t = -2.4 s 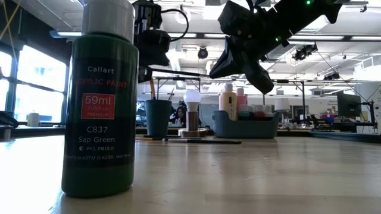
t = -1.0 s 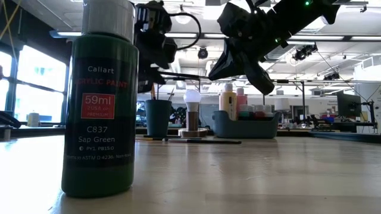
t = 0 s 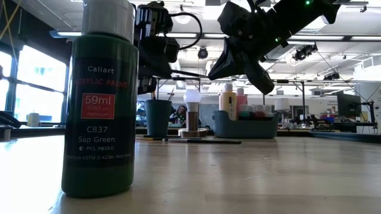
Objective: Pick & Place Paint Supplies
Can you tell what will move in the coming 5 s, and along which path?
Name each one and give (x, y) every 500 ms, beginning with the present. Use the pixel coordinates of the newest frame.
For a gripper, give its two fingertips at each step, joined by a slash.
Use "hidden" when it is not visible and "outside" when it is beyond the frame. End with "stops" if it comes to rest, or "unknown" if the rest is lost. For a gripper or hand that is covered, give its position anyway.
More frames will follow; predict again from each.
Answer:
thin black paintbrush: (180, 73) (181, 70) (182, 68) (189, 52) (197, 36) (205, 24) (215, 17) (223, 13) (229, 12) (232, 13) (238, 14)
robot's left gripper: (168, 61)/(168, 59) (167, 60)/(167, 59) (167, 60)/(168, 58) (186, 54)/(186, 53) (194, 31)/(193, 31) (198, 25)/(198, 24) (218, 19)/(217, 18) (229, 8)/(229, 7) (235, 14)/(235, 14) (237, 15)/(237, 15) (243, 10)/(243, 10)
robot's right gripper: (211, 77)/(211, 77) (209, 73)/(209, 72) (224, 55)/(223, 45) (261, 65)/(260, 63) (270, 84)/(269, 83) (247, 67)/(247, 68) (241, 21)/(240, 23) (240, 21)/(240, 23) (240, 20)/(240, 24) (241, 17)/(238, 29) (241, 18)/(239, 27)

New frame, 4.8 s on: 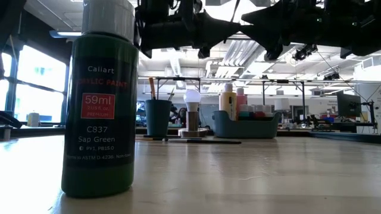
thin black paintbrush: (235, 13) (243, 14) (246, 16) (247, 16) (247, 16) (247, 16) (247, 16) (247, 16) (248, 16) (248, 18) (246, 24)
robot's left gripper: (240, 12)/(240, 12) (251, 17)/(252, 16) (253, 16)/(253, 16) (253, 17)/(253, 17) (252, 18)/(253, 17) (252, 18)/(252, 17) (252, 23)/(252, 15) (242, 10)/(240, 1) (239, 23)/(237, 14) (232, 13)/(230, 5) outside
robot's right gripper: (241, 18)/(239, 28) (241, 16)/(239, 25) (241, 16)/(239, 26) (240, 18)/(239, 23) (240, 20)/(240, 21) (240, 20)/(240, 21) (240, 20)/(240, 21) (239, 23)/(239, 24) (241, 19)/(241, 20) (241, 20)/(240, 21) (240, 27)/(240, 29)

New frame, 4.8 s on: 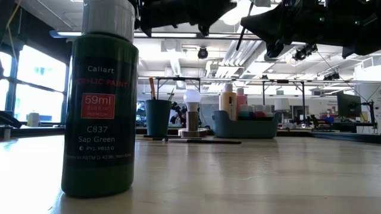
thin black paintbrush: (248, 20) (245, 31) (245, 33) (244, 39) (244, 44) (245, 45) (245, 44) (244, 44) (244, 44) (243, 45) (216, 37)
robot's left gripper: outside outside (244, 12)/(245, 2) (251, 10)/outside (253, 13)/(255, 3) (254, 14)/(256, 4) (254, 16)/(256, 7) (255, 12)/(255, 11) (255, 12)/(255, 10) (255, 11)/(255, 10) (230, 9)/(230, 8)
robot's right gripper: (240, 22)/(240, 23) (238, 32)/(238, 34) (238, 34)/(238, 36) (238, 43)/(238, 44) (238, 46)/(237, 47) (238, 46)/(237, 48) (238, 46)/(237, 48) (238, 46)/(238, 48) (238, 46)/(238, 48) (239, 41)/(237, 46) (243, 42)/(240, 50)

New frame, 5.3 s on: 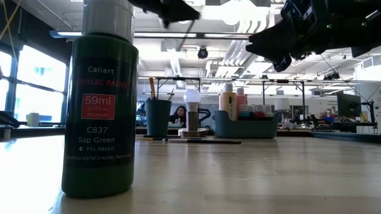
thin black paintbrush: (190, 28) (172, 39) (154, 51) (152, 70) (157, 81) (157, 93) (159, 101) (162, 108) (163, 113) stops
robot's left gripper: (198, 6)/(198, 6) (165, 3)/(165, 3) (158, 29)/(159, 29) (156, 48)/(157, 48) (161, 61)/(161, 61) (162, 73)/(162, 72) (161, 73)/(163, 73) (170, 47)/(175, 43) (163, 41)/(165, 36) (144, 61)/(145, 56) (131, 79)/(130, 77)

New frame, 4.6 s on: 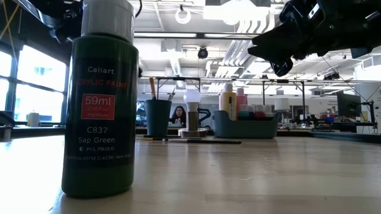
thin black paintbrush: (154, 137) (154, 137) (154, 137) (154, 137) (154, 137) (154, 137) (154, 137) (153, 137) (153, 133) (155, 119) (160, 102)
robot's left gripper: (140, 67)/(140, 62) (131, 83)/(130, 81) (130, 110)/(130, 110) (129, 123)/(129, 124) (131, 123)/(132, 123) (130, 127)/(131, 127) (130, 127)/(130, 127) (120, 130)/(120, 130) (118, 131)/(118, 131) (128, 107)/(128, 107) (124, 99)/(124, 99)
robot's right gripper: (251, 43)/(248, 51) (251, 43)/(248, 51) (251, 43)/(247, 51) (251, 43)/(247, 51) (250, 44)/(247, 52) (250, 44)/(247, 52) (250, 44)/(247, 52) (250, 44)/(247, 52) (251, 44)/(247, 52) (251, 44)/(247, 52) (255, 30)/(250, 40)

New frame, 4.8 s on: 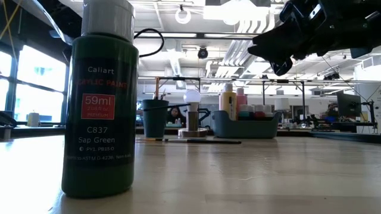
thin black paintbrush: (158, 108) (163, 93) (168, 79) (171, 68) (171, 68) (171, 70) (170, 72) stops
robot's left gripper: (127, 101)/(127, 101) (121, 87)/(121, 87) (140, 54)/(140, 54) (137, 56)/(137, 56) (137, 56)/(137, 56) (135, 58)/(135, 58) stops
robot's right gripper: (252, 42)/(248, 50) (252, 10)/(246, 20) (205, 35)/(206, 34) (191, 57)/(194, 49) (188, 67)/(190, 59) (176, 74)/(178, 63) (175, 75)/(177, 65) (176, 71)/(176, 68) (175, 76)/(176, 74) (177, 84)/(178, 76) (177, 80)/(177, 79)

